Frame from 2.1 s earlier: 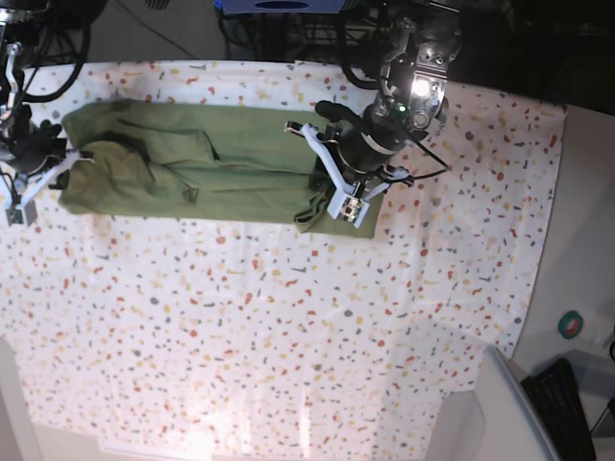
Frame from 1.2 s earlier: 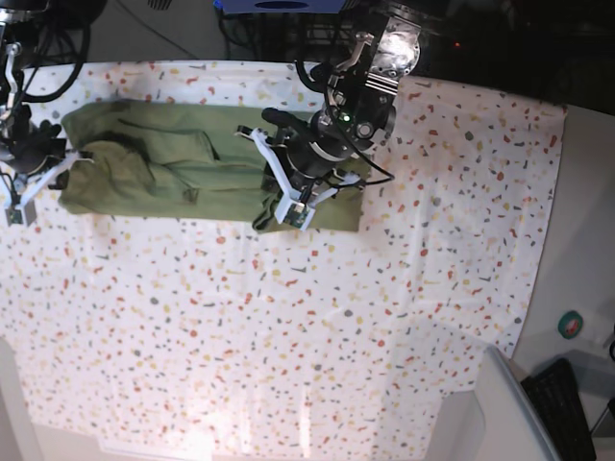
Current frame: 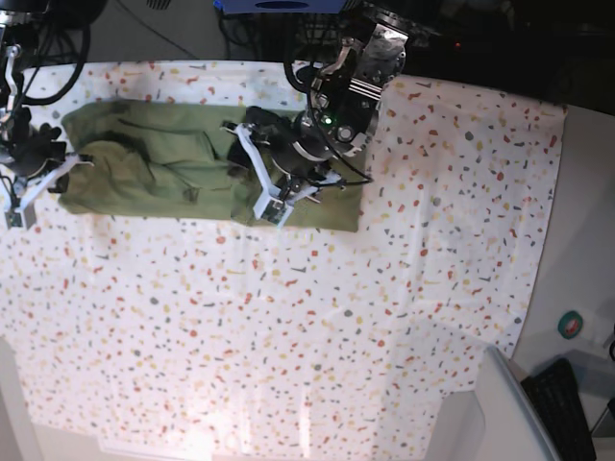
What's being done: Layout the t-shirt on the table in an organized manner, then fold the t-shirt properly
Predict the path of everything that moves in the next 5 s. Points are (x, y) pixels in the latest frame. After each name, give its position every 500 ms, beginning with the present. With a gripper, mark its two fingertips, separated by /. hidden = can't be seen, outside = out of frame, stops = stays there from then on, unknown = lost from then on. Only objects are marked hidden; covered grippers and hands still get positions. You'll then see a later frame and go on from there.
green t-shirt: (214, 164) (214, 164) (214, 164) (214, 164) (217, 164) (220, 164) (219, 165) (210, 166) (193, 168) (177, 177) (185, 179)
robot's left gripper: (271, 191)/(234, 174) (251, 197)/(234, 188) (320, 149)/(320, 149) (335, 153)/(334, 153) (400, 170)/(399, 170) (423, 179)/(423, 179) (368, 188)/(368, 188) (357, 187)/(357, 187) (333, 184)/(333, 184) (304, 181)/(304, 181) (279, 188)/(279, 188)
robot's right gripper: (60, 194)/(60, 194) (61, 192)/(60, 192) (73, 190)/(73, 190) (69, 191)/(69, 191) (79, 202)/(50, 192) (82, 167)/(61, 154) (98, 155)/(77, 143) (111, 164)/(91, 152) (95, 164)/(93, 163) (73, 188)/(70, 187) (128, 207)/(125, 205)

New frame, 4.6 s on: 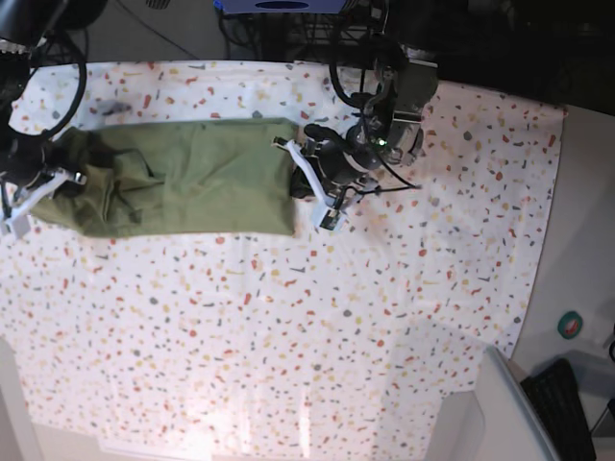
green t-shirt: (174, 179) (188, 179) (198, 181) (203, 182) (206, 182) (207, 181) (208, 179) (212, 178) stops
robot's left gripper: (296, 186)/(296, 186) (279, 189)/(279, 188) (278, 189)/(278, 188) (270, 187)/(270, 187) (271, 187)/(271, 187) (283, 174)/(282, 174) (358, 183)/(358, 183) (417, 182)/(417, 182) (475, 162)/(475, 162) (469, 161)/(469, 161) (469, 161)/(469, 161)
robot's right gripper: (76, 195)/(73, 193) (143, 204)/(140, 203) (189, 206)/(186, 204) (205, 202)/(202, 201) (215, 197)/(211, 196) (236, 196)/(217, 189) (239, 195)/(219, 189) (275, 171)/(253, 168) (221, 233)/(220, 233) (271, 211)/(270, 211) (256, 183)/(255, 183)

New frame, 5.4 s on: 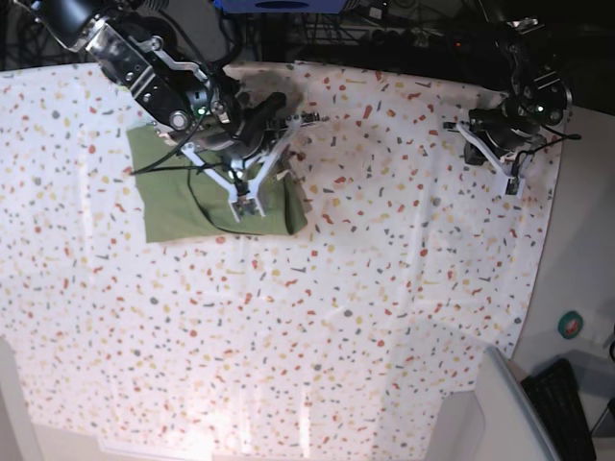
green t-shirt: (216, 177) (216, 177) (219, 175) (223, 172) (226, 171) (226, 171) (227, 171) (229, 170) (235, 168) (258, 163) (258, 163)
robot's left gripper: (469, 161)/(469, 161) (472, 160)/(472, 160) (472, 160)/(472, 160) (471, 160)/(471, 160) (450, 164)/(450, 164) (340, 177)/(322, 171) (301, 191)/(275, 185) (270, 189)/(264, 188) (288, 180)/(286, 180) (310, 173)/(309, 173) (333, 175)/(313, 172)
robot's right gripper: (273, 164)/(272, 164) (303, 141)/(271, 154) (268, 152)/(267, 152) (267, 138)/(266, 138) (279, 152)/(268, 156) (191, 191)/(179, 193) (184, 189)/(173, 190) (180, 181)/(169, 182) (177, 186)/(166, 187) (172, 188)/(162, 189) (219, 178)/(208, 181)

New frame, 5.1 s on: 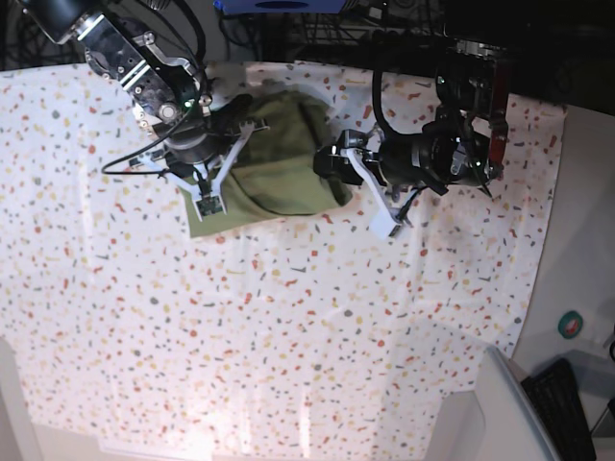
green t-shirt: (258, 163) (258, 163) (258, 163) (255, 164) (238, 169) (250, 166) (271, 158) (249, 160) (247, 173) (243, 174) (240, 169)
robot's left gripper: (341, 174)/(319, 169) (335, 164)/(305, 156) (343, 139)/(313, 134) (319, 158)/(290, 155) (290, 156)/(262, 155) (284, 169)/(280, 166) (311, 201)/(311, 195) (258, 205)/(259, 199) (257, 219)/(257, 214) (254, 245)/(256, 203) (236, 277)/(235, 271)
robot's right gripper: (219, 177)/(208, 180) (226, 184)/(215, 186) (213, 190)/(202, 193) (209, 190)/(198, 192) (180, 199)/(169, 199) (61, 220)/(51, 217) (43, 200)/(34, 197) (43, 193)/(34, 190) (43, 196)/(34, 193) (44, 194)/(35, 191) (108, 182)/(108, 182)

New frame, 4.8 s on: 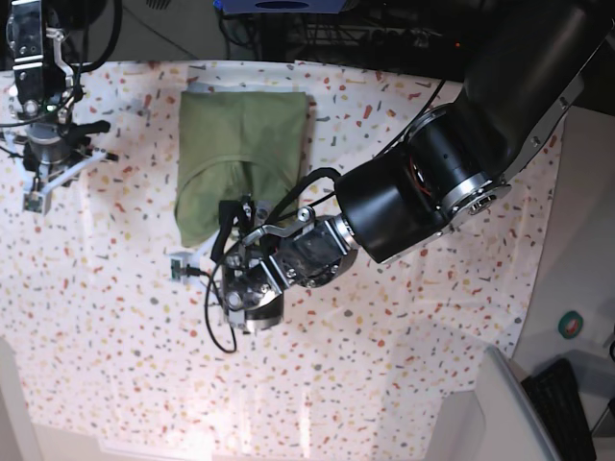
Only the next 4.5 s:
robot's left gripper: (240, 277)/(239, 223) (263, 199)/(263, 199) (267, 131)/(267, 130) (257, 116)/(257, 116) (344, 130)/(344, 130) outside outside outside outside unknown
robot's right gripper: (62, 190)/(53, 187) (146, 160)/(145, 161) (208, 126)/(207, 126) (203, 126)/(203, 127) (76, 124)/(76, 124) outside outside (166, 16)/(166, 16) (182, 15)/(182, 15) unknown

